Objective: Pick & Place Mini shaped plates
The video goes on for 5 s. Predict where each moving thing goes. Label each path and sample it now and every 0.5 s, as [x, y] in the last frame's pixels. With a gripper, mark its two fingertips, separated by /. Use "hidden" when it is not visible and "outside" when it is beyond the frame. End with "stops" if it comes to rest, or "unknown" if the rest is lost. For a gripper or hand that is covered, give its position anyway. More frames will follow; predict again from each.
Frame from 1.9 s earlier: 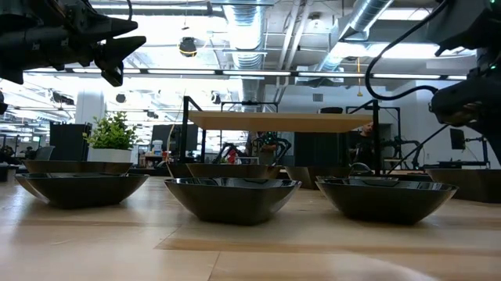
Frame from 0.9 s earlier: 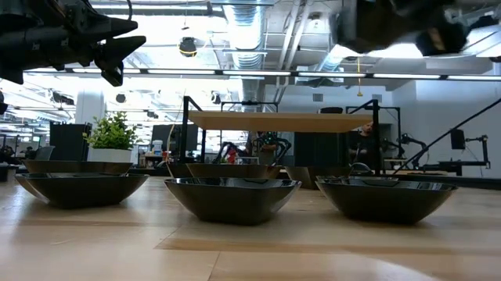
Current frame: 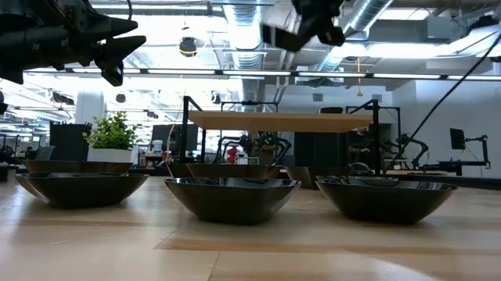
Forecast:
black mini plate: [284, 37] [285, 77] [286, 105] [281, 105] stops
robot's right gripper: [297, 45]/[297, 45] [295, 82]/[295, 82] [295, 108]/[295, 108] [289, 107]/[289, 107] [287, 106]/[287, 106] [283, 104]/[284, 105] [291, 49]/[291, 51] [320, 46]/[321, 48] [350, 101]/[351, 101] [349, 136]/[350, 136] [342, 152]/[351, 156]

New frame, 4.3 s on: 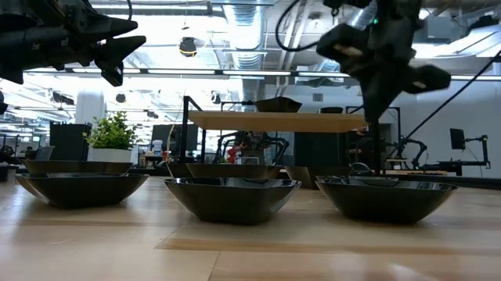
black mini plate: [317, 177] [317, 177] [317, 177] [316, 177] [315, 177] [314, 177] [314, 177] [312, 177] [294, 140] [271, 51] [274, 10]
robot's right gripper: [366, 124]/[367, 124] [343, 145]/[350, 148] [335, 153]/[342, 157] [331, 172]/[339, 175] [331, 159]/[339, 162] [328, 166]/[335, 170] [326, 182]/[334, 186] [326, 181]/[328, 182] [305, 148]/[305, 148] [277, 61]/[277, 61] outside

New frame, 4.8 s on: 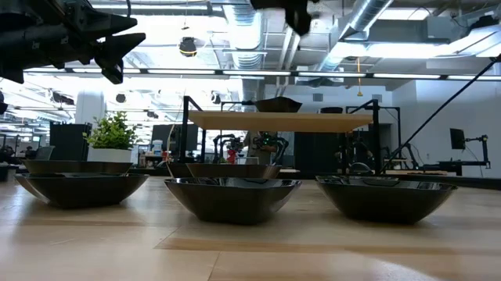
black mini plate: [273, 1] [275, 23] [278, 46] [279, 67] [279, 83] [277, 93] [276, 97] [277, 103] stops
robot's right gripper: [262, 2]/[262, 2] [289, 16]/[289, 16] [295, 52]/[295, 52] [289, 80]/[289, 80] [290, 98]/[290, 98] [291, 99]/[291, 99] [291, 104]/[291, 104] [289, 110]/[289, 110] [290, 110]/[292, 112] [288, 100]/[290, 102] [288, 69]/[290, 72]

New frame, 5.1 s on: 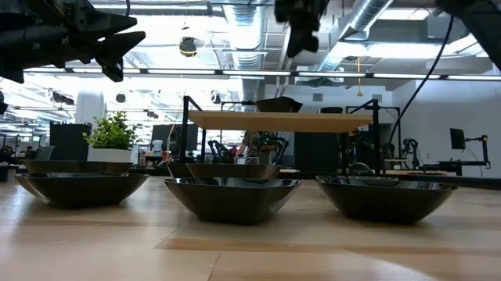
robot's left gripper: [144, 34]/[136, 22] [144, 33]/[136, 21] [143, 30]/[135, 17] [163, 30]/[155, 16] [185, 47]/[182, 32] [197, 80]/[197, 66] [171, 98]/[173, 86] [94, 121]/[103, 114] [39, 139]/[52, 135] [46, 162]/[60, 161] [54, 173]/[67, 171]
robot's right gripper: [289, 57]/[290, 60] [288, 25]/[288, 29] [276, 54]/[277, 58] [305, 53]/[306, 58] [341, 39]/[340, 44] [361, 29]/[360, 35] [363, 35]/[362, 41] [364, 39]/[363, 45] stops

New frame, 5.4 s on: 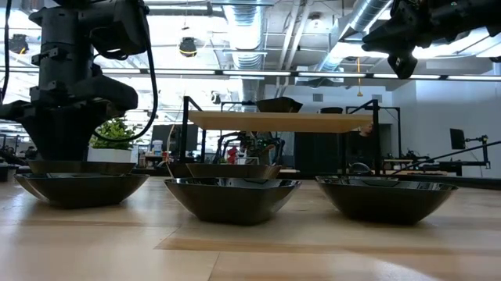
black mini plate: [81, 174] [85, 174] [86, 170] [125, 102] [220, 25] [264, 43] [276, 69] [274, 88] stops
robot's left gripper: [57, 172]/[70, 171] [62, 172]/[71, 171] [70, 165]/[71, 165] [105, 105]/[105, 105] [206, 39]/[206, 38] [257, 46]/[257, 46] [263, 75]/[263, 75] [262, 92]/[262, 92] [262, 88]/[262, 88] stops

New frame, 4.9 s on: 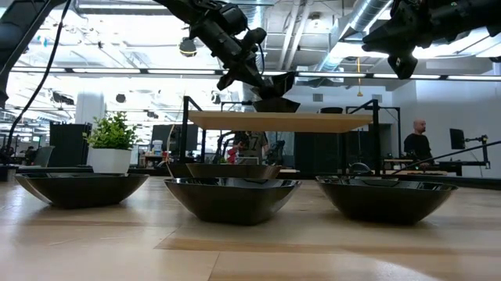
black mini plate: [275, 87] [275, 87] [276, 100] [276, 105] stops
black mini plate: [197, 173] [197, 173] [197, 173] [197, 173] [197, 173] [197, 173] [197, 173] [197, 173] [197, 173] [198, 163] [206, 108]
robot's left gripper: [263, 87]/[264, 86] [264, 87]/[265, 85] [259, 83]/[264, 76] [233, 47]/[237, 35] [194, 98]/[201, 87] [190, 133]/[192, 126] [191, 155]/[195, 150] [195, 159]/[199, 156] [190, 177]/[194, 176] [195, 173]/[196, 173] [205, 106]/[205, 105]

